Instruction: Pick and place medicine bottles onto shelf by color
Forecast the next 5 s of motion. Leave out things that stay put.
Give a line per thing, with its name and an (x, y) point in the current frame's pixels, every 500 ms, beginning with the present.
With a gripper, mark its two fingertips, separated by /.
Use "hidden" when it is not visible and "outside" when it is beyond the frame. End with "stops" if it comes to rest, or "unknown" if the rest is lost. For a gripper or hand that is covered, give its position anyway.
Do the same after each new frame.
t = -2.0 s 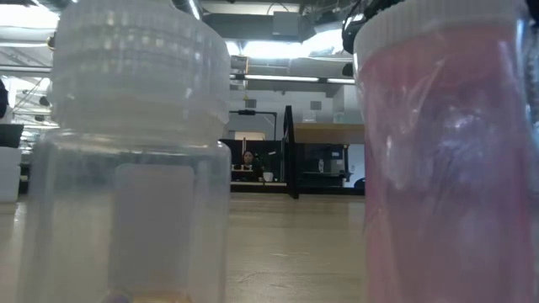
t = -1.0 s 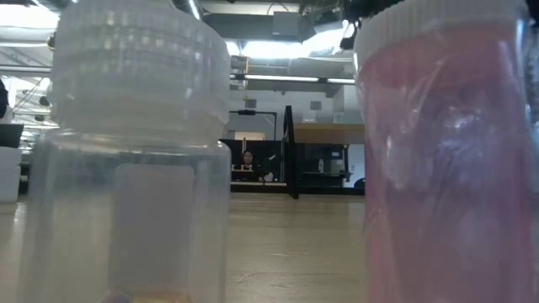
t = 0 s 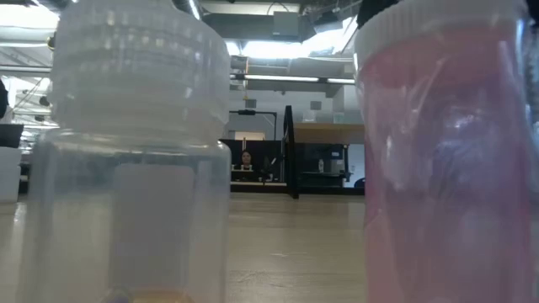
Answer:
left gripper: outside (232, 13)/(236, 14) (240, 55)/(245, 56) (249, 81)/(253, 83) (246, 97)/(252, 99) (231, 117)/(246, 120) (216, 138)/(241, 141) (211, 153)/(238, 157) (211, 165)/(238, 169) stops

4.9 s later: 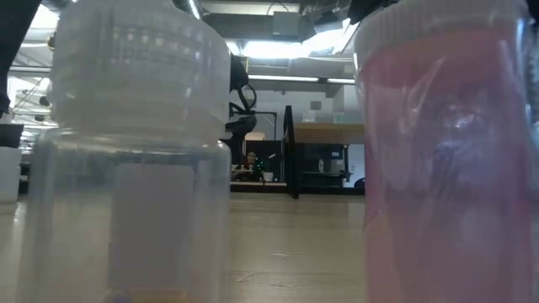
left gripper: (211, 167)/(238, 171) (212, 167)/(238, 171) (212, 167)/(238, 171) (213, 167)/(238, 171) (215, 167)/(238, 171) (218, 167)/(236, 170) (220, 167)/(235, 170) (218, 167)/(235, 169) (216, 165)/(236, 168) (214, 164)/(236, 167) (208, 135)/(231, 139)

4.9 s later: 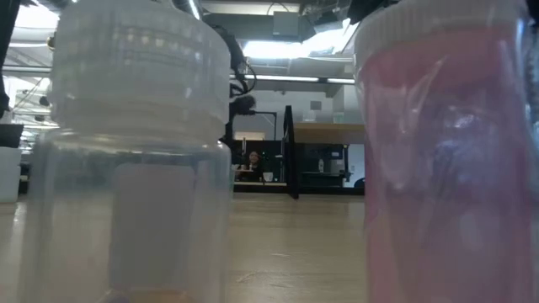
left gripper: (208, 146)/(232, 149) (206, 94)/(227, 99) (202, 108)/(224, 112) (203, 117)/(226, 121) (204, 127)/(229, 131) (205, 129)/(229, 133) (208, 128)/(233, 132) (213, 152)/(238, 156) (215, 161)/(240, 165) (216, 169)/(241, 172) (214, 173)/(238, 177)

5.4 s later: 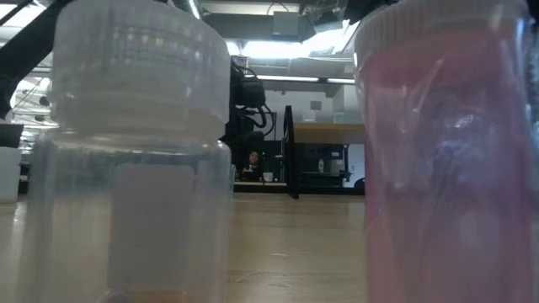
green medicine bottle: (226, 183) (226, 183) (226, 183) hidden hidden (229, 155) (236, 121) (236, 98) (255, 63) (279, 24) (311, 18)
left gripper: (214, 173)/(238, 177) (215, 173)/(237, 176) (216, 172)/(236, 176) (216, 172)/(232, 175) (216, 171)/(232, 174) (220, 151)/(236, 155) (228, 111)/(244, 115) (227, 86)/(243, 89) (244, 52)/(261, 54) (267, 15)/(283, 15) (298, 8)/(313, 7)

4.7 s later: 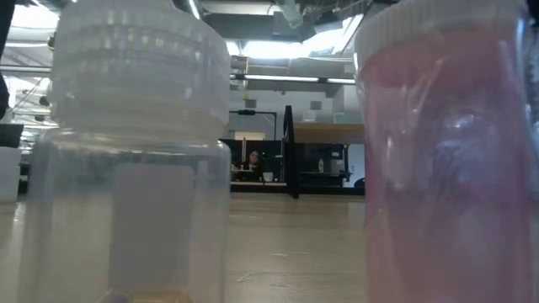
green medicine bottle: (289, 8) (325, 24) (336, 104) (328, 173) (335, 178) (341, 183) stops
left gripper: (276, 0)/(292, 0) (312, 13)/(328, 11) (325, 92)/(343, 91) (319, 157)/(338, 162) (325, 163)/(344, 168) (331, 168)/(350, 173) (332, 169)/(352, 174) (333, 169)/(352, 174) (331, 170)/(356, 176) (331, 169)/(357, 174) (325, 155)/(348, 155)

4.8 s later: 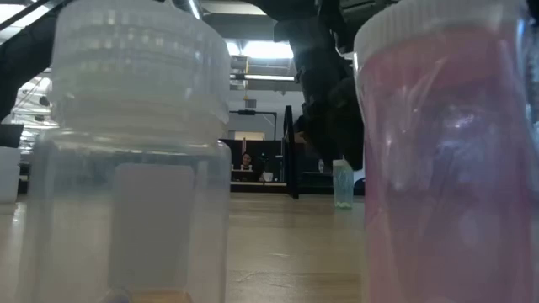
left gripper: (332, 168)/(358, 171) (314, 134)/(334, 131) (292, 94)/(308, 86) (261, 46)/(280, 35) outside outside outside outside outside outside outside
right gripper: outside outside outside outside outside outside outside (336, 56)/(341, 53) (335, 99)/(343, 93) (339, 129)/(355, 118) (338, 146)/(355, 136)

